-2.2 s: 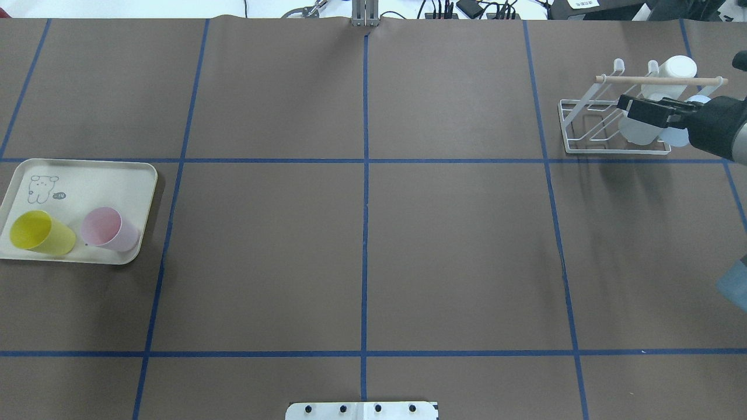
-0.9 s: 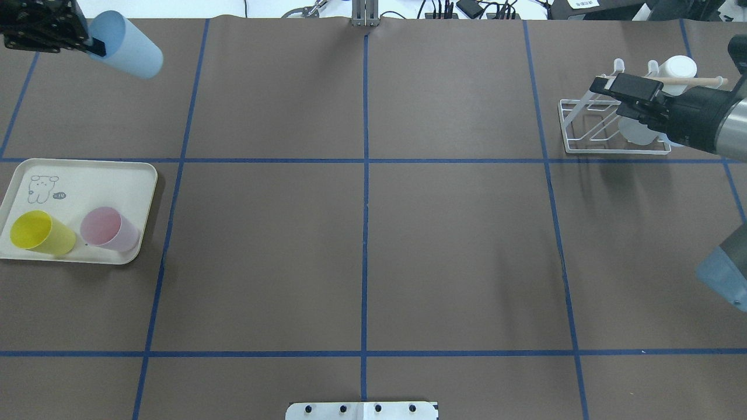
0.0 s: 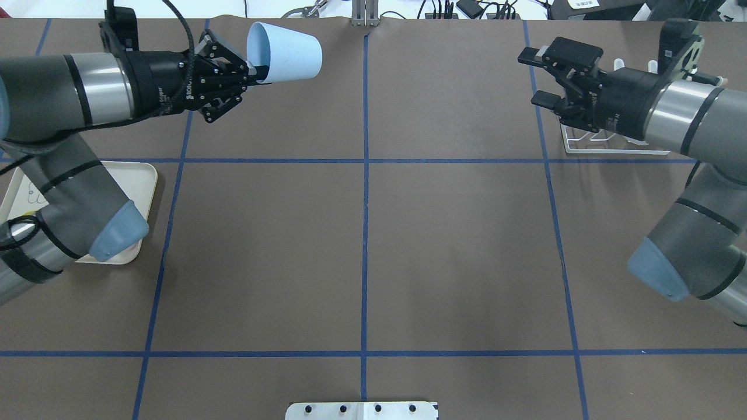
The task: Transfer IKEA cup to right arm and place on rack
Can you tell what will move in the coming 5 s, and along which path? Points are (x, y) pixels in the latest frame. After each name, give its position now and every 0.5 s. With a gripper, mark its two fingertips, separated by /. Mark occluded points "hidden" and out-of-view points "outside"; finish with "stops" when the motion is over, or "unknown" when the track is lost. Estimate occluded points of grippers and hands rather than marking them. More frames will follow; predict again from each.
light blue cup: (284, 52) (299, 18) (329, 22) (361, 38) (387, 59) (407, 70) (417, 81) (424, 90) (437, 76) (476, 42) (523, 15)
robot's left gripper: (272, 74)/(272, 72) (294, 44)/(294, 42) (327, 45)/(326, 43) (360, 67)/(360, 65) (388, 89)/(387, 87) (406, 100)/(406, 98) (416, 113)/(416, 111) (424, 119)/(424, 116) (424, 136)/(415, 100) (404, 128)/(392, 71) (316, 92)/(310, 41)
robot's right gripper: (519, 57)/(531, 96) (452, 67)/(461, 108) (426, 64)/(434, 108) (418, 57)/(425, 104) (420, 52)/(427, 100) (421, 54)/(428, 101) (421, 53)/(428, 100) (421, 53)/(427, 99) (426, 47)/(431, 83) (469, 0)/(473, 37) outside/(542, 8)

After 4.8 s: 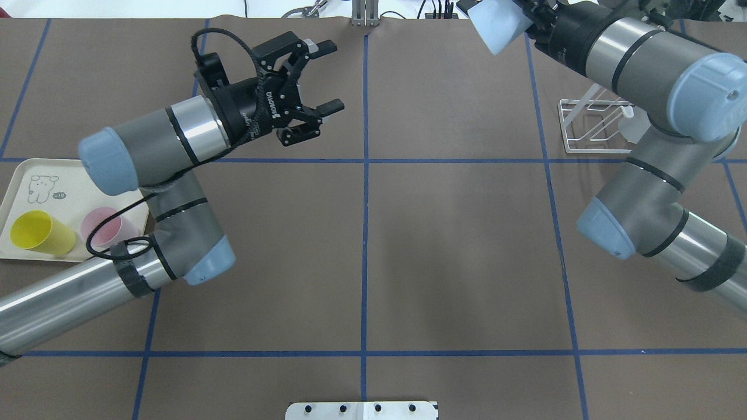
light blue cup: (503, 19) (593, 12) (648, 16) (661, 27) (660, 34) (657, 42) (651, 54) (645, 66) (640, 77) stops
robot's left gripper: (345, 101)/(337, 48) (248, 70)/(246, 25) (142, 26)/outside (81, 23)/outside (72, 28)/(85, 4) (71, 29)/(84, 6) (71, 30)/(85, 7) (72, 31)/(85, 8) (72, 31)/(85, 9) (52, 27)/(68, 8) outside
robot's right gripper: outside/(515, 16) outside outside (649, 5)/(686, 5) (649, 14)/(684, 14) (641, 29)/(675, 29) (639, 42)/(673, 41) (642, 47)/(676, 47) (639, 46)/(685, 45) (654, 24)/(700, 24) (661, 23)/(705, 26)

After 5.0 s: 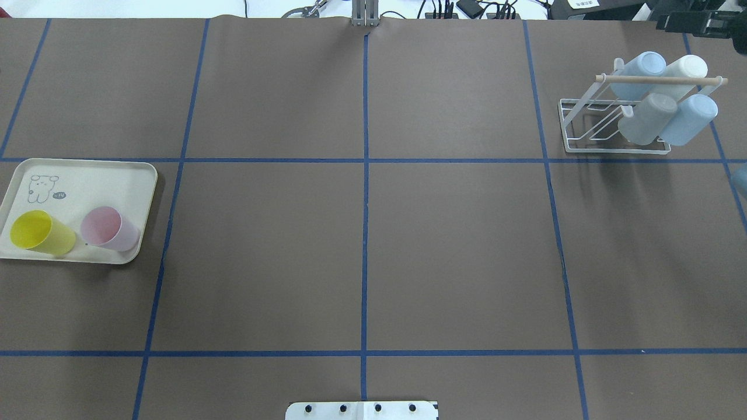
robot's left gripper: outside outside outside outside/(5, 241) outside/(20, 228) outside/(24, 223) outside/(29, 219) (2, 201)/(30, 216) (4, 203)/(32, 217) (7, 210)/(35, 225) (17, 221)/(34, 231)
robot's right gripper: (661, 23)/(706, 26) (649, 26)/(690, 39) (647, 29)/(686, 43) (645, 32)/(684, 45) stops

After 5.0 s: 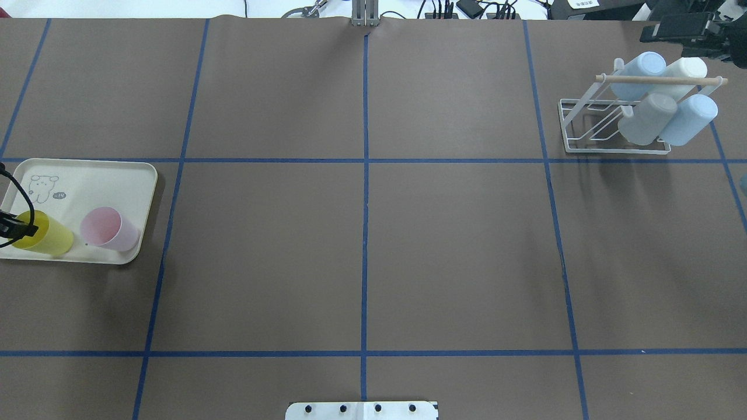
yellow cup: (41, 233) (39, 233) (24, 226) (9, 220) (5, 154) (32, 74) (84, 39) (128, 13) (201, 0) (286, 1) (336, 1)
robot's left gripper: (17, 221)/(34, 231) (17, 225)/(29, 232) (20, 228)/(25, 231) outside outside (3, 76)/(5, 76) (61, 49)/(62, 48) (103, 27)/(104, 26) (191, 17)/(191, 15) (289, 26)/(289, 24) (335, 26)/(335, 23)
robot's right gripper: (644, 36)/(682, 49) (643, 35)/(682, 49) (644, 36)/(682, 50) (643, 36)/(682, 50) (642, 35)/(681, 49) (640, 34)/(677, 49) (625, 32)/(657, 55) (589, 25)/(610, 60) (555, 5)/(564, 51) (521, 21)/(522, 67) (484, 27)/(482, 74)

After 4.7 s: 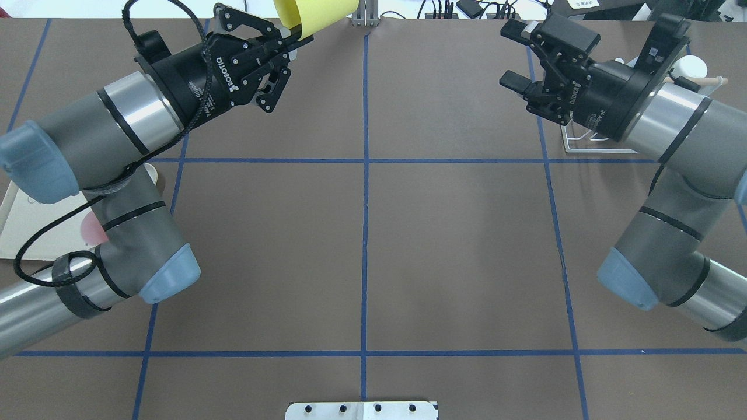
yellow cup: (316, 2) (349, 1) (380, 4) (405, 13) (421, 21) (431, 29) (440, 35) (446, 37) (446, 38) (443, 39) (447, 33)
robot's left gripper: (311, 31)/(310, 29) (348, 21)/(347, 19) (375, 33)/(374, 31) (406, 48)/(405, 45) (416, 54)/(416, 52) (428, 64)/(427, 62) (439, 70)/(438, 67) (445, 69)/(444, 67) (444, 71)/(444, 69) (445, 71)/(443, 67) (447, 96)/(429, 40)
robot's right gripper: (504, 28)/(504, 74) (477, 23)/(473, 73) (468, 13)/(462, 67) (462, 7)/(456, 62) (453, 2)/(448, 57) (453, 1)/(448, 57) (453, 1)/(448, 56) (453, 1)/(448, 56) (453, 2)/(447, 56) (451, 4)/(447, 52) outside/(451, 39)

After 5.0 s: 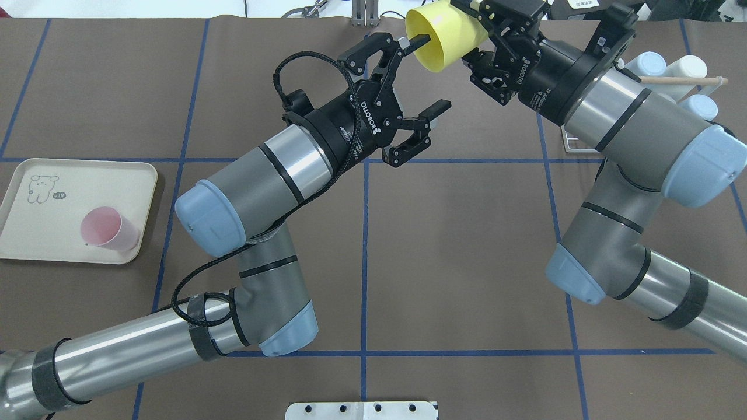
yellow cup: (447, 33) (474, 21) (540, 9) (579, 26) (616, 44) (652, 63) (642, 77) (636, 88) (621, 111) (609, 126) (608, 126)
robot's left gripper: (447, 96)/(429, 41) (437, 94)/(420, 28) (395, 87)/(388, 26) (354, 81)/(363, 27) (334, 82)/(349, 33) (329, 87)/(344, 40) (328, 89)/(343, 43) (327, 93)/(342, 48) (322, 98)/(336, 54) (321, 98)/(335, 54) (303, 100)/(324, 62)
robot's right gripper: outside/(451, 39) outside/(479, 25) outside/(557, 8) outside/(647, 9) (627, 30)/(665, 36) (635, 51)/(674, 55) (623, 69)/(661, 72) (621, 80)/(659, 82) (619, 81)/(657, 84) (614, 85)/(665, 88) (603, 77)/(655, 80)

